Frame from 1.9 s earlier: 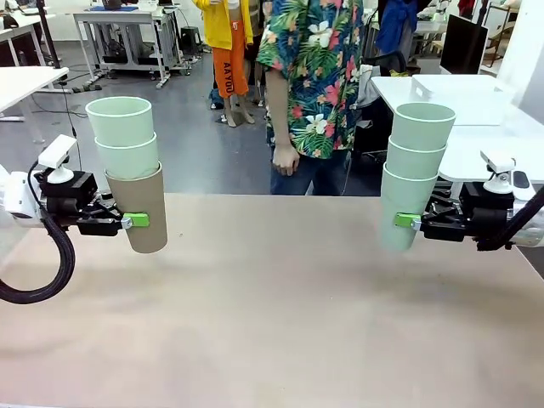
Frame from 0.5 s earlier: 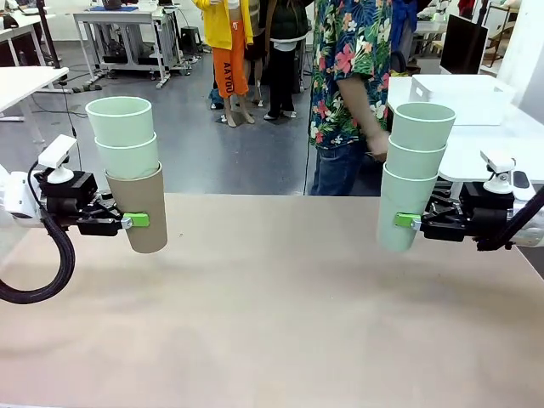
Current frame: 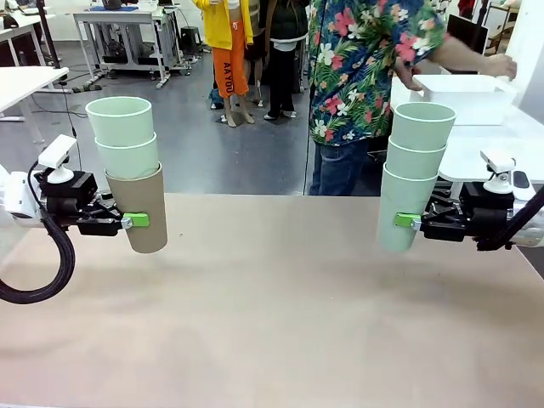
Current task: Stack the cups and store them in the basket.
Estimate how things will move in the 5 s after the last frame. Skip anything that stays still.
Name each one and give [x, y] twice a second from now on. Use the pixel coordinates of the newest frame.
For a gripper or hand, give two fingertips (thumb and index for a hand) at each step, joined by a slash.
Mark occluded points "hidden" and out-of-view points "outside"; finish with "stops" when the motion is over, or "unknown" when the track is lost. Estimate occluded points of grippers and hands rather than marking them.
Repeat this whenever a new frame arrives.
white plastic basket: [461, 99] [461, 99] [448, 88] [459, 52] [451, 58] [444, 63] [406, 80] [362, 99] [327, 112] [307, 120] [288, 129]
hand on the left: [507, 75]/[513, 78] [490, 86]/[513, 88] [492, 81]/[496, 85] [482, 43]/[479, 51] [468, 43]/[465, 54] [454, 43]/[452, 58] [390, 57]/[390, 73] [314, 73]/[315, 91] [255, 86]/[257, 104] [236, 91]/[232, 107] [217, 97]/[211, 111]
hand on the right: [419, 72]/[422, 89] [421, 76]/[421, 90] outside [435, 22]/[442, 25] [439, 26]/[448, 29] [444, 30]/[454, 32] [429, 46]/[438, 49] [409, 65]/[418, 68] [388, 77]/[398, 82] [375, 89]/[386, 98] [360, 99]/[372, 110]

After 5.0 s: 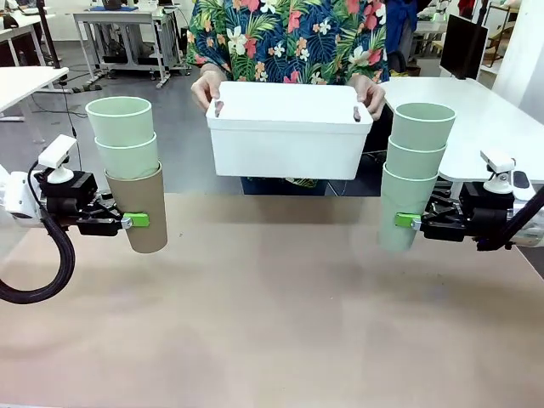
stack of three green cups: [412, 173] [412, 173] [412, 173] [412, 173] [412, 173] [412, 173] [412, 173] [407, 158] [399, 132] [391, 106] [344, 113]
white plastic basket: [288, 129] [277, 178] [275, 205] [278, 207] [280, 207] [279, 204] [278, 202] [278, 202] [279, 203] stops
hand on the left: [217, 97]/[211, 111] [192, 145]/[182, 156] [183, 173]/[173, 179] [186, 175]/[176, 183] [189, 172]/[180, 180] [193, 160]/[184, 170] [197, 148]/[187, 160] [199, 144]/[189, 158] [200, 146]/[190, 161] [200, 149]/[190, 164] [200, 150]/[189, 166]
hand on the right: [360, 99]/[372, 110] [361, 141]/[372, 152] [364, 167]/[375, 177] [366, 169]/[377, 178] [367, 174]/[378, 183] [367, 183]/[377, 193] [367, 193]/[376, 203] [368, 198]/[377, 207] [369, 200]/[379, 209] stops
robot's right gripper: [390, 199]/[392, 217] [390, 199]/[392, 217] [390, 199]/[392, 217] [390, 199]/[392, 217] [390, 199]/[392, 217] [390, 199]/[392, 217] [390, 199]/[392, 217] [390, 199]/[392, 217] [398, 184]/[399, 201] [401, 141]/[396, 157] [346, 142]/[333, 161]

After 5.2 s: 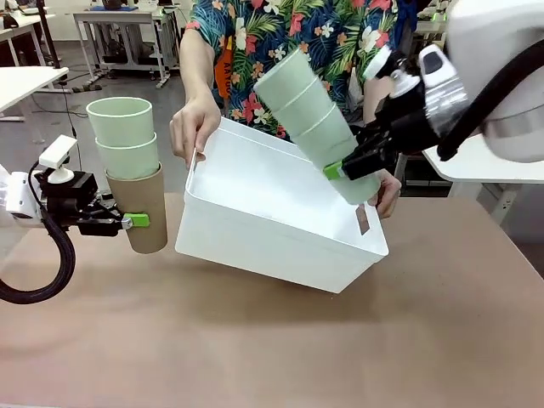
stack of three green cups: [315, 125] [306, 176] [280, 212] [267, 214] [273, 213] [283, 213] [292, 212] [293, 212] [296, 214] [290, 224] [296, 229]
white plastic basket: [279, 206] [280, 204] [281, 203] [278, 204] [279, 204] [281, 204] [282, 203] [282, 201] [283, 197] [286, 192] [291, 193]
hand on the left: [200, 150]/[189, 166] [201, 149]/[190, 163] [203, 147]/[192, 163] [201, 150]/[190, 164] [201, 153]/[191, 167] [202, 156]/[192, 170] [203, 159]/[193, 174] [202, 164]/[192, 179] [203, 168]/[193, 182] [204, 165]/[195, 179] [206, 154]/[197, 170]
hand on the right: [372, 202]/[382, 211] [372, 202]/[382, 211] [373, 202]/[382, 211] [369, 203]/[380, 211] [369, 203]/[379, 212] [371, 204]/[380, 212] [372, 204]/[380, 212] [373, 204]/[379, 211] [374, 201]/[380, 210] [377, 196]/[382, 206] [384, 188]/[389, 199]
robot's right gripper: [337, 155]/[323, 175] [329, 193]/[316, 215] [306, 222]/[295, 246] [291, 218]/[281, 242] [293, 217]/[282, 243] [299, 188]/[287, 214] [344, 132]/[332, 156] [439, 115]/[434, 136] [487, 145]/[493, 166] [483, 138]/[488, 160] [486, 138]/[491, 160]

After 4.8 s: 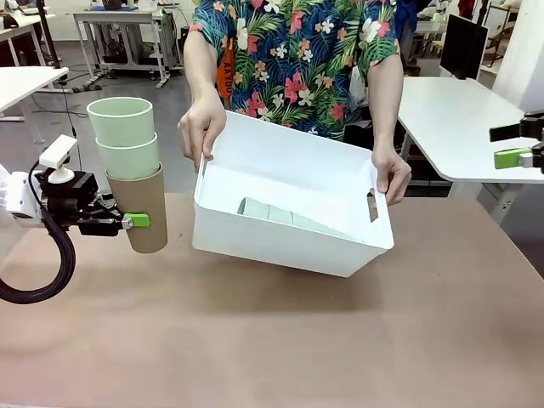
stack of three green cups: [295, 230] [298, 227] [301, 224] [300, 222] [303, 221] [295, 224] [270, 231] [265, 233] stops
stack of green and brown cups: [131, 173] [131, 173] [131, 173] [131, 173] [131, 173] [131, 172] [132, 171] [126, 126] [154, 71] [222, 74] [278, 98]
white plastic basket: [290, 194] [292, 192] [293, 192] [293, 196] [300, 192] [302, 189] [297, 191] stops
hand on the left: [207, 155]/[197, 170] [206, 154]/[196, 169] [205, 155]/[196, 168] [198, 158]/[190, 169] [200, 170]/[193, 181] [200, 179]/[193, 189] [196, 183]/[189, 193] [195, 184]/[188, 194] stops
hand on the right: [382, 190]/[388, 201] [385, 184]/[391, 196] [389, 175]/[396, 188] [388, 164]/[396, 178] [391, 143]/[400, 158] [390, 132]/[401, 147] [385, 133]/[395, 148] [383, 133]/[394, 149] stops
robot's left gripper: [150, 221]/[163, 197] [150, 221]/[163, 197] [150, 221]/[163, 197] [150, 221]/[163, 197] [150, 221]/[163, 197] [150, 221]/[163, 197] [150, 221]/[163, 197] [143, 182]/[153, 161] [159, 121]/[168, 105] [219, 128]/[222, 110] [266, 147]/[265, 128]

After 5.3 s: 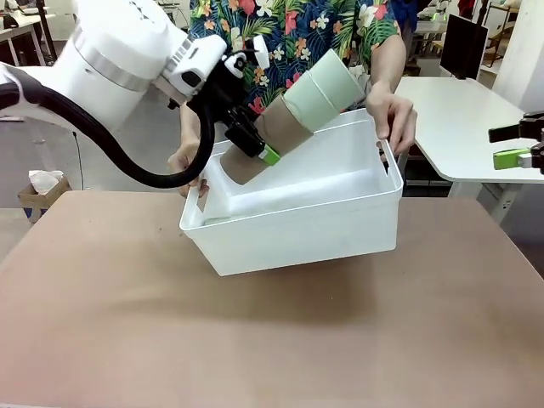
stack of three green cups: [263, 235] [265, 236] [269, 239] [275, 240] [280, 242] [279, 243] [273, 241] [265, 233] [260, 217] [261, 197] [265, 175]
stack of green and brown cups: [294, 116] [298, 145] [298, 166] [299, 181] [299, 194] [294, 199] [287, 205] [279, 202] [272, 190] [272, 173] [276, 154]
white plastic basket: [294, 194] [298, 196] [299, 198] [303, 199] [307, 201] [306, 204] [300, 203] [295, 199] [293, 188] [292, 172] [293, 154]
hand on the left: [193, 184]/[186, 196] [196, 184]/[187, 195] [199, 191]/[192, 202] [205, 195]/[198, 206] [209, 198]/[203, 209] [209, 198]/[202, 208] [203, 194]/[196, 205] [197, 178]/[189, 190] [191, 150]/[183, 163] [193, 128]/[185, 141] [200, 111]/[193, 123]
hand on the right: [382, 138]/[393, 152] [386, 142]/[395, 156] [386, 145]/[395, 160] [389, 147]/[398, 161] [391, 149]/[400, 163] [391, 153]/[400, 167] [387, 152]/[395, 167] [387, 154]/[395, 168] [391, 151]/[400, 165] [390, 137]/[399, 150] [386, 117]/[395, 129]
robot's left gripper: [278, 163]/[276, 143] [281, 185]/[280, 165] [283, 202]/[280, 182] [285, 218]/[281, 196] [288, 225]/[284, 202] [290, 220]/[286, 195] [276, 175]/[274, 151] [190, 121]/[198, 101] [75, 125]/[98, 105] [70, 132]/[93, 111] [70, 132]/[94, 111]

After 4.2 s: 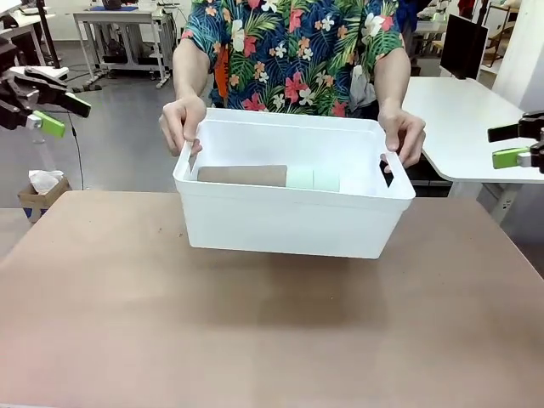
stack of three green cups: [259, 210] [263, 188] [266, 167] [269, 148] [269, 141] [283, 137] [315, 133] [384, 114] [439, 93] [457, 85] [462, 96]
stack of green and brown cups: [270, 184] [274, 166] [278, 147] [280, 131] [277, 125] [290, 123] [323, 119] [391, 101] [442, 83] [458, 77] [464, 89]
white plastic basket: [292, 183] [292, 165] [293, 146] [293, 131] [288, 125] [299, 122] [329, 117] [391, 100] [443, 80] [458, 74] [463, 86]
hand on the left: [189, 139]/[181, 152] [196, 121]/[188, 134] [203, 104]/[196, 116] [210, 90]/[203, 102] [216, 90]/[210, 101] [228, 90]/[224, 103] [258, 89]/[257, 105] [346, 81]/[347, 95] [436, 74]/[435, 83] [471, 72]/[464, 79] [482, 85]/[475, 92]
hand on the right: [393, 149]/[401, 162] [389, 129]/[397, 142] [385, 109]/[393, 121] [379, 94]/[387, 105] [364, 95]/[370, 105] [364, 90]/[372, 99] [383, 79]/[393, 86] [429, 59]/[439, 63] [453, 41]/[464, 43] [447, 37]/[457, 39] [446, 50]/[456, 53]

